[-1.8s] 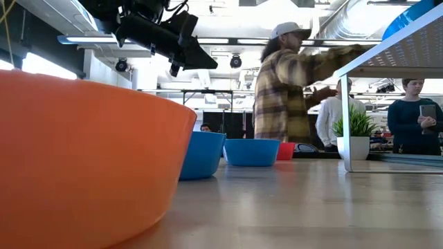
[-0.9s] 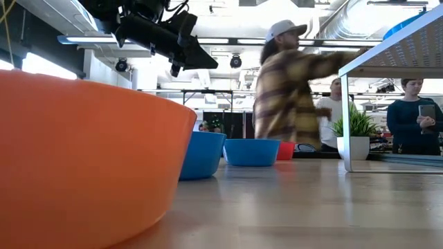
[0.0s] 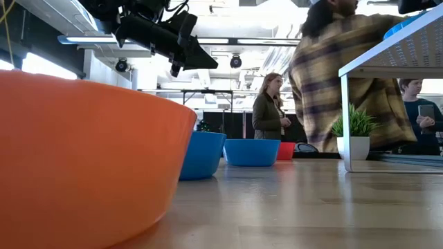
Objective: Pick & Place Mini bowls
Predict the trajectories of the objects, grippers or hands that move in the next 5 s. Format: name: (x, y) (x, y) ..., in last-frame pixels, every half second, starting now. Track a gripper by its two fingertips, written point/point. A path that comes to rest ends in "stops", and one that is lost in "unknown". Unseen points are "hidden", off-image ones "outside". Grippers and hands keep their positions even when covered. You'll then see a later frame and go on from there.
robot's left gripper: (217, 66)/(217, 66) (217, 66)/(217, 66) (218, 63)/(218, 63) (215, 67)/(216, 67) (215, 68)/(215, 68) (188, 80)/(188, 79) (163, 90)/(165, 88) (130, 106)/(135, 105) (127, 126)/(135, 124) (121, 140)/(126, 140) (127, 140)/(127, 140)
robot's right gripper: outside outside (391, 0)/(391, 0) (306, 11)/(306, 11) (291, 30)/(291, 30) (291, 38)/(291, 38) stops

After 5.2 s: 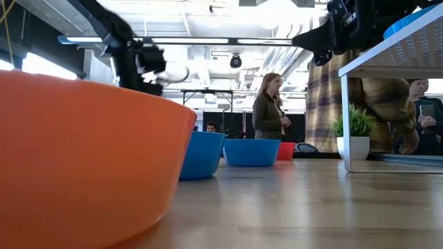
orange bowl: hidden hidden (230, 74) (243, 76) (241, 78) (238, 82) (238, 81) (245, 80) (255, 83) (272, 77) (300, 53)
robot's left gripper: (143, 128)/(143, 128) (199, 82)/(199, 82) (225, 74)/(225, 74) (234, 74)/(234, 74) (230, 83)/(230, 83) (229, 82)/(229, 82) (231, 80)/(231, 81) (231, 72)/(226, 77) (233, 39)/(231, 37) (215, 47)/(216, 46) (191, 50)/(191, 49)
robot's right gripper: (292, 41)/(292, 41) (301, 49)/(301, 49) (290, 49)/(290, 50) (265, 57)/(270, 64) (258, 57)/(262, 64) (255, 68)/(259, 73) (255, 76)/(256, 77) (258, 79)/(258, 79) (269, 86)/(269, 86) (275, 88)/(275, 88) (291, 71)/(291, 71)

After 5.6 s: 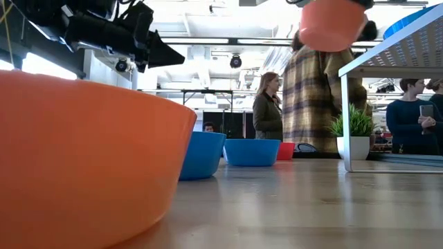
orange bowl: (332, 24) (376, 0) hidden hidden hidden hidden hidden hidden hidden hidden hidden
robot's left gripper: (184, 61)/(184, 59) (183, 62)/(184, 61) (183, 62)/(184, 61) (183, 62)/(184, 61) (183, 63)/(184, 61) (183, 63)/(184, 61) (184, 62)/(184, 61) (184, 62)/(184, 61) (176, 65)/(177, 64) (172, 72)/(172, 71) (171, 76)/(171, 75)
robot's right gripper: (338, 40)/(338, 40) (392, 1)/(392, 1) outside outside outside outside outside outside outside (268, 18)/(268, 18) (254, 71)/(254, 72)

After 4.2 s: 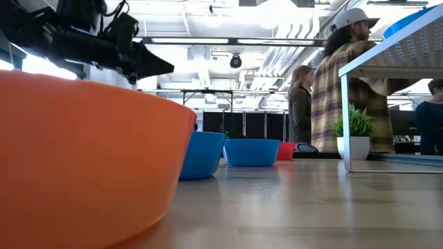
blue bowl: (251, 152) (251, 152) (251, 152) (249, 152) (248, 152) (260, 119) (284, 56) (315, 12) (359, 5) (403, 1) (408, 9)
robot's left gripper: (173, 68)/(174, 66) (172, 73)/(172, 72) (171, 76)/(171, 75) (170, 78)/(170, 77) stops
robot's right gripper: outside (264, 34)/(264, 34) (253, 88)/(254, 91) (256, 133)/(259, 134) (253, 149)/(256, 150) (250, 141)/(250, 141) (277, 87)/(277, 87) (311, 16)/(311, 16) outside outside (414, 22)/(414, 22)

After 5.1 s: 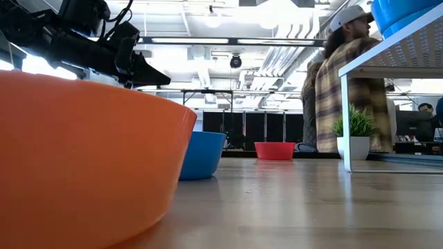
blue bowl: (406, 11) (414, 20) (415, 24) stops
robot's right gripper: (413, 23)/(413, 23) (426, 40)/(426, 41) (427, 38)/(423, 43) (435, 33)/(430, 39) (428, 21)/(421, 34) (417, 29)/(415, 30) (353, 12)/(353, 13) (290, 16)/(290, 16) (264, 53)/(264, 53) (266, 79)/(266, 80) (283, 119)/(295, 120)

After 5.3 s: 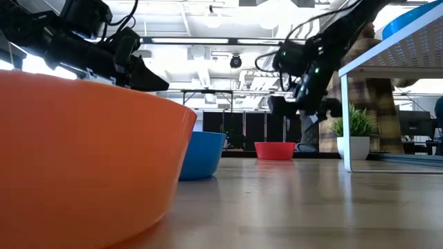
red bowl: (275, 151) (274, 150) (274, 149) (273, 149) (304, 150) (334, 151) (337, 152) (338, 153) (334, 146) (328, 137) (324, 129)
robot's right gripper: (288, 131)/(301, 131) (287, 146)/(301, 146) (283, 146)/(290, 147) (288, 140)/(289, 140) (334, 132)/(334, 132) (341, 124)/(346, 123) (313, 110)/(319, 112) (338, 124)/(344, 122) (343, 145)/(350, 145) (342, 148)/(343, 149) (332, 111)/(332, 111)

